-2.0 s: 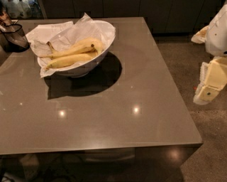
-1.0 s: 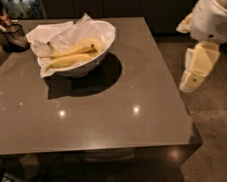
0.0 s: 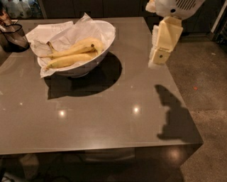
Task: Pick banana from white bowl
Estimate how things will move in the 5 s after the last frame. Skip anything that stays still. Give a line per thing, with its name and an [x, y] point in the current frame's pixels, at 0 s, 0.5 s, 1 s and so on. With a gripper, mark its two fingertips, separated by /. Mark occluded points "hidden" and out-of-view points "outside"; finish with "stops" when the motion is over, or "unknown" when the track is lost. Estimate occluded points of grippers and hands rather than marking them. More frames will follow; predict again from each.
robot gripper: [154, 66]/[148, 9] [138, 53]/[132, 1] [124, 45]/[121, 0] [115, 41]/[112, 0] [101, 36]/[99, 0] [90, 34]/[87, 7] [83, 31]/[80, 21] [81, 40]/[78, 28] [78, 44]/[76, 31] [76, 47]/[74, 34] [73, 49]/[71, 37]

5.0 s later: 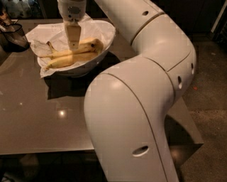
yellow banana: [69, 52] [69, 52] [69, 52] [69, 52] [69, 52] [69, 52] [69, 52] [69, 52] [70, 53] [71, 54] [73, 55]
robot gripper: [73, 49]/[71, 37] [72, 52]/[71, 39] [72, 53]/[70, 41] [72, 55]/[70, 42] [72, 57]/[70, 44] [73, 59]/[70, 46] [73, 60]/[71, 47] [74, 59]/[71, 48] [74, 58]/[71, 49] [73, 55]/[70, 49] [72, 50]/[70, 48]

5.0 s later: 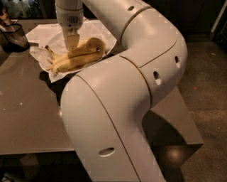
robot gripper: [72, 50]/[70, 48] [75, 41]/[73, 38] [74, 39]/[72, 37] [75, 47]/[69, 34] [76, 52]/[67, 31] [77, 55]/[66, 27] [76, 55]/[66, 31] [76, 55]/[67, 33] [76, 55]/[67, 36] [75, 56]/[69, 42] [76, 56]/[70, 45]

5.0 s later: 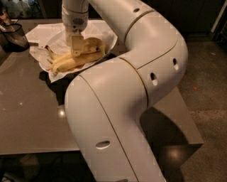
robot gripper: [76, 56]/[70, 45] [77, 56]/[71, 46] [78, 57]/[72, 47] [78, 58]/[73, 48] [79, 58]/[73, 49] stops

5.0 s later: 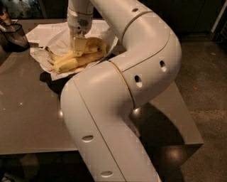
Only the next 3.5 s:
yellow banana: [75, 54] [73, 50] [72, 48] [71, 46] [68, 42] [64, 38] [59, 34] [57, 35]
robot gripper: [78, 56]/[73, 50] [76, 50]/[71, 44] [75, 47]/[70, 41] [73, 46]/[67, 38] [71, 42]/[64, 34] [67, 38]/[59, 29] [61, 34]/[54, 26] [59, 35]/[50, 26]

